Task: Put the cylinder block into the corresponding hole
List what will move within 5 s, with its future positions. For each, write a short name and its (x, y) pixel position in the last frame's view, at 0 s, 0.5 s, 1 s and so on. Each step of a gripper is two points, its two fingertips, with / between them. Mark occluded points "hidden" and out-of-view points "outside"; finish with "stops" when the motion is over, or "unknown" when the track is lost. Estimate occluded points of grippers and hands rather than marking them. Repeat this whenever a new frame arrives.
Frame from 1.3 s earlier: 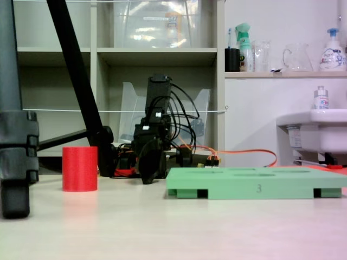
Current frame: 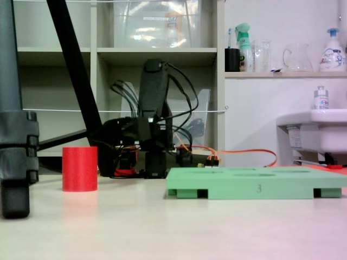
red cylinder block: (80, 169) (80, 169) (85, 163) (114, 132) (171, 119) (268, 134) (286, 143) (294, 150) (291, 153) (294, 161) (292, 167)
black robot gripper: (111, 139)/(91, 139) (100, 154)/(79, 153) (97, 160)/(74, 159) (129, 131)/(94, 133) (188, 119)/(151, 123) (287, 134)/(260, 135) (302, 144)/(279, 145) (311, 150)/(286, 151) (311, 153)/(284, 156) (310, 156)/(285, 160) (269, 142)/(250, 148)

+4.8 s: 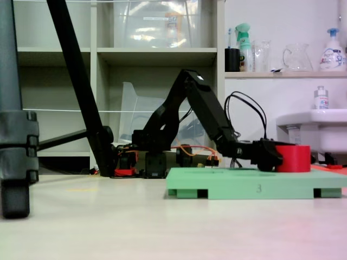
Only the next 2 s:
black robot gripper: (305, 152)/(282, 160) (215, 127)/(203, 130) (158, 130)/(154, 130) (153, 174)/(149, 174) (152, 183)/(149, 183)

